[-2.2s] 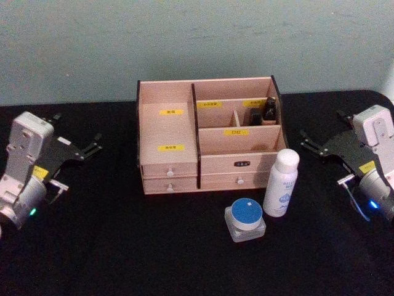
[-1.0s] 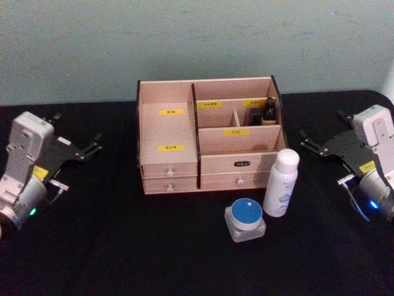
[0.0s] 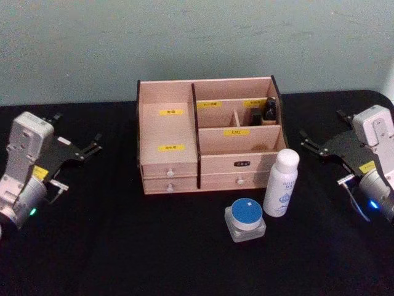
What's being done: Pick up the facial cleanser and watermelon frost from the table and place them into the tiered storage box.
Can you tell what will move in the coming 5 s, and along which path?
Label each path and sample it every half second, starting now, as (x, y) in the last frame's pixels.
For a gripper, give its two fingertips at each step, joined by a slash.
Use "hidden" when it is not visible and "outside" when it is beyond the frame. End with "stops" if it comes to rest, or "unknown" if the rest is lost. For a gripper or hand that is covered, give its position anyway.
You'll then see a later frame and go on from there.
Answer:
robot's right gripper: (303, 133)/(339, 113) (305, 133)/(340, 113) (312, 150)/(347, 130) (309, 181)/(341, 159) (285, 196)/(315, 173) (273, 186)/(305, 166) (268, 186)/(299, 166) (268, 186)/(299, 166) (272, 182)/(294, 168) (273, 181)/(292, 169) (276, 177)/(295, 165)

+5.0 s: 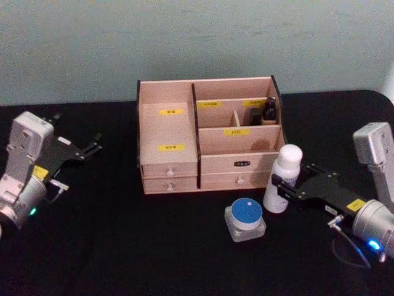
white spray bottle: (283, 179) (284, 152) (268, 120) (250, 90) (237, 87) (232, 87) (229, 91) (227, 95) (225, 102) (224, 107) (224, 109)
robot's right gripper: (276, 177)/(295, 165) (278, 149)/(296, 137) (260, 117)/(279, 104) (243, 88)/(261, 75) (230, 84)/(248, 73) (224, 84)/(242, 73) (222, 87)/(240, 76) (221, 93)/(238, 82) (218, 101)/(235, 90) (217, 106)/(234, 95) (215, 107)/(237, 93)

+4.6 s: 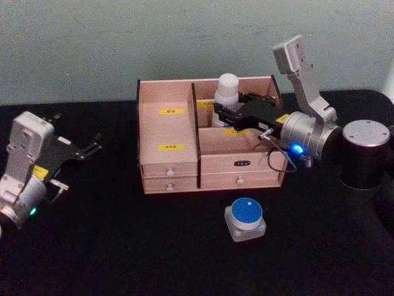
robot's right gripper: (217, 106)/(234, 95) (214, 108)/(239, 92) (212, 109)/(241, 91) (221, 105)/(249, 85) (238, 145)/(260, 116) (251, 208)/(263, 171) (251, 220)/(262, 184) (244, 217)/(257, 183) (240, 225)/(253, 190) (240, 227)/(252, 192) (240, 229)/(252, 193)

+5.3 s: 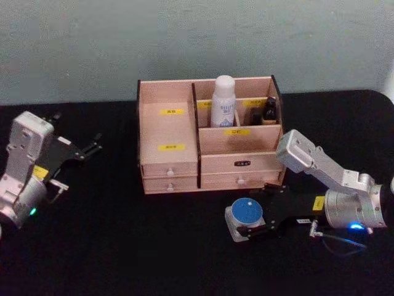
clear jar with blue lid: (245, 220) (245, 220) (245, 216) (244, 211) (237, 187) (220, 152) (193, 134) (177, 125) (172, 123) (170, 124) (169, 125)
robot's right gripper: (240, 230)/(252, 194) (240, 227)/(251, 196) (241, 224)/(249, 198) (241, 221)/(250, 195) (236, 192)/(247, 166) (217, 153)/(230, 128) (187, 135)/(200, 112) (168, 126)/(182, 104) (165, 124)/(179, 104) (164, 125)/(179, 103) (162, 128)/(182, 100)

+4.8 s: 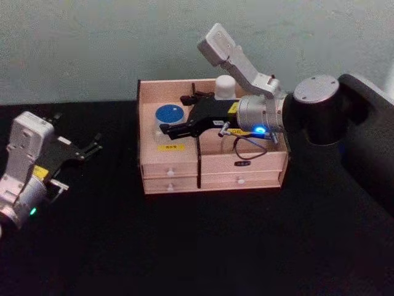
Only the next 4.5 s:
robot's right gripper: (162, 128)/(182, 100) (162, 127)/(182, 99) (175, 122)/(195, 92) (224, 151)/(246, 119) (278, 142)/(311, 122) (302, 136)/(339, 123) (301, 146)/(337, 136) stops

